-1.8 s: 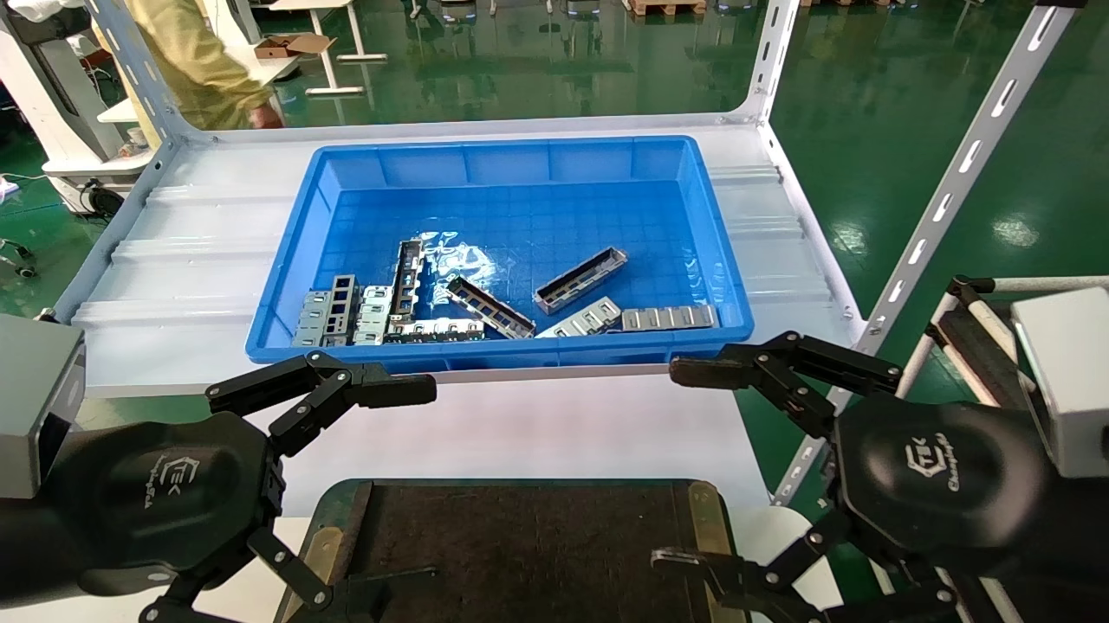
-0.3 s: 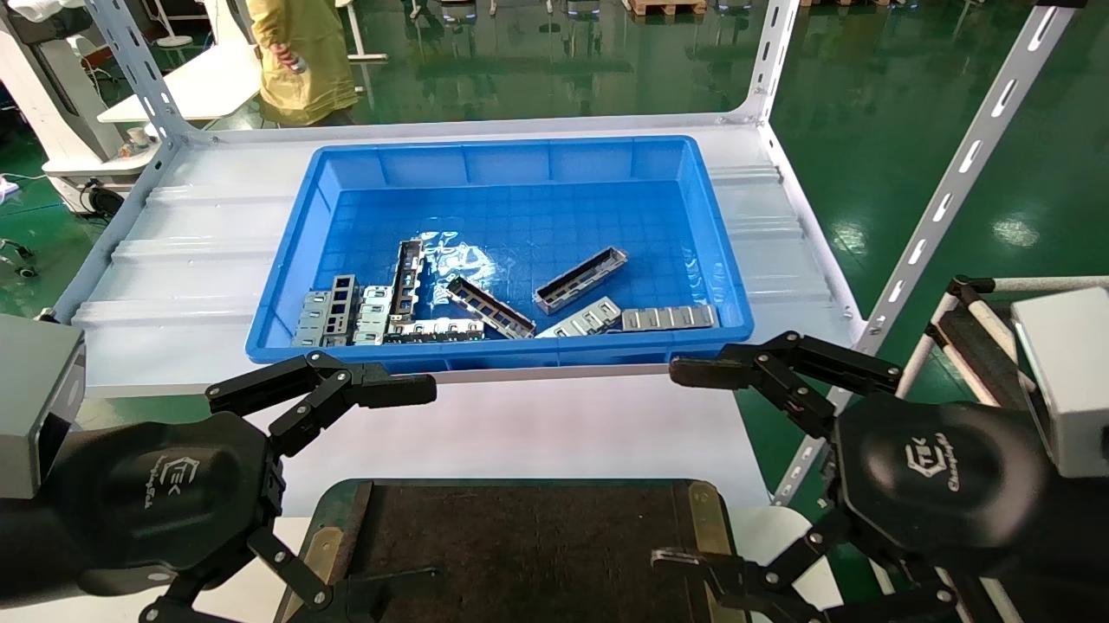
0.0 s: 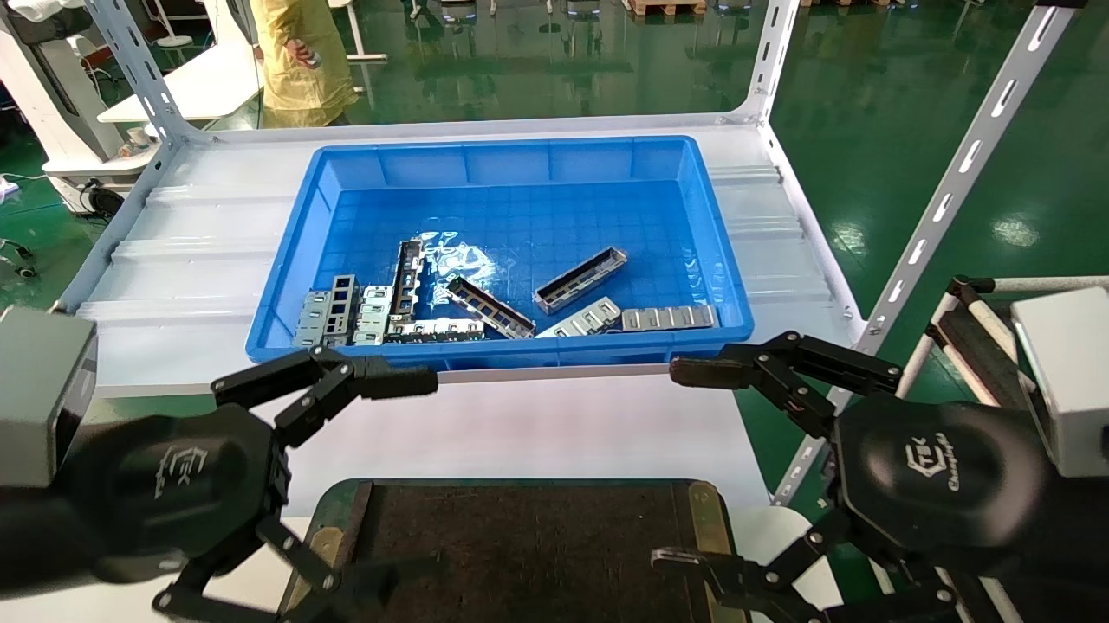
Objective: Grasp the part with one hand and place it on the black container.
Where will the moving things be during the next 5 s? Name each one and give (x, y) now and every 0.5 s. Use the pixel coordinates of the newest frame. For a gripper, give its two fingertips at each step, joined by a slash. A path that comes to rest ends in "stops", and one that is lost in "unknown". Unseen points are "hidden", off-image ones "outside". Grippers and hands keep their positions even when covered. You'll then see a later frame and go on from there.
silver metal connector cage: (579, 280) (579, 280) (579, 280) (579, 280) (579, 280) (579, 280) (579, 280) (579, 280) (575, 279) (574, 263) (609, 233)
robot's left gripper: (391, 532)/(393, 377) (458, 435)/(438, 317) (531, 316)/(492, 236) (572, 234)/(525, 179) (578, 239)/(531, 196) (563, 267)/(517, 228) (569, 277)/(523, 241) (570, 281)/(535, 255) (561, 277)/(544, 265) (562, 251)/(550, 243) (585, 213)/(573, 202)
robot's right gripper: (693, 546)/(700, 396) (693, 546)/(700, 396) (693, 546)/(700, 396) (693, 546)/(700, 396) (693, 546)/(700, 396) (693, 546)/(700, 396) (691, 542)/(698, 398) (679, 522)/(686, 410) (668, 486)/(672, 436) (666, 466)/(667, 454) (666, 463)/(667, 456)

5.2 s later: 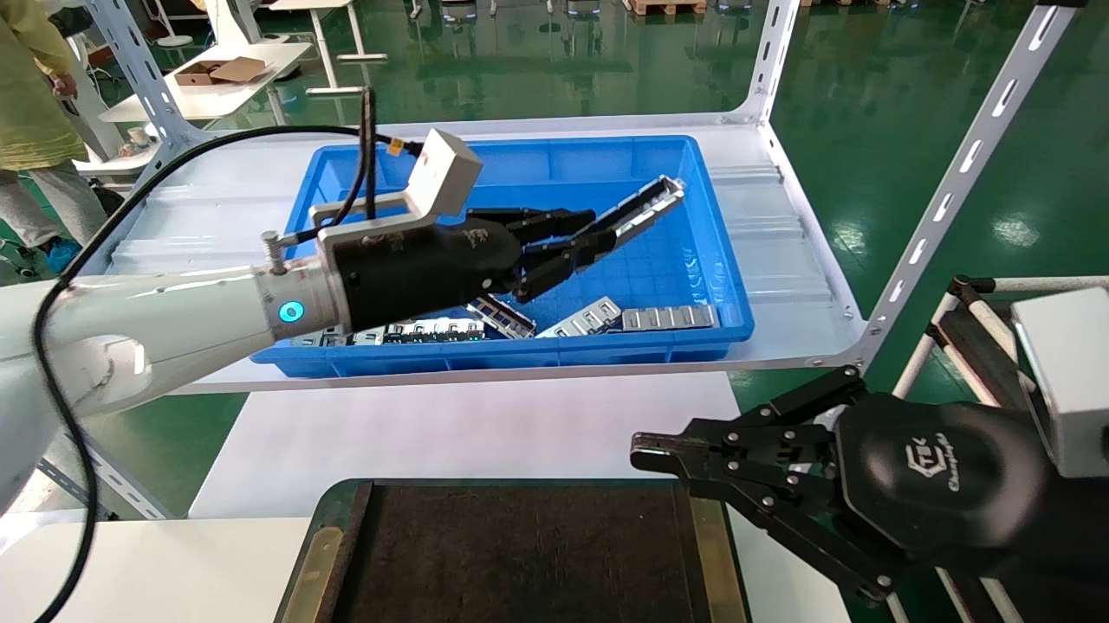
silver metal connector cage: (624, 222) (653, 365) (627, 549) (587, 527) (584, 520) (581, 525) (577, 532) (575, 539) stops
robot's left gripper: (590, 224)/(579, 212) (596, 360)/(588, 343) (588, 531)/(577, 515) (567, 537)/(554, 530) (567, 523)/(554, 522) (565, 533)/(552, 535) (562, 543)/(549, 546) (560, 556)/(548, 560) (566, 557)/(551, 561) (577, 537)/(547, 541) (584, 528)/(536, 519)
robot's right gripper: (666, 463)/(667, 456) (666, 463)/(667, 456) (666, 463)/(667, 456) (666, 463)/(667, 456) (666, 463)/(667, 456) (666, 463)/(667, 456) (666, 463)/(667, 456) (666, 463)/(667, 456) (666, 470)/(668, 450) (670, 497)/(676, 427) (684, 531)/(692, 404)

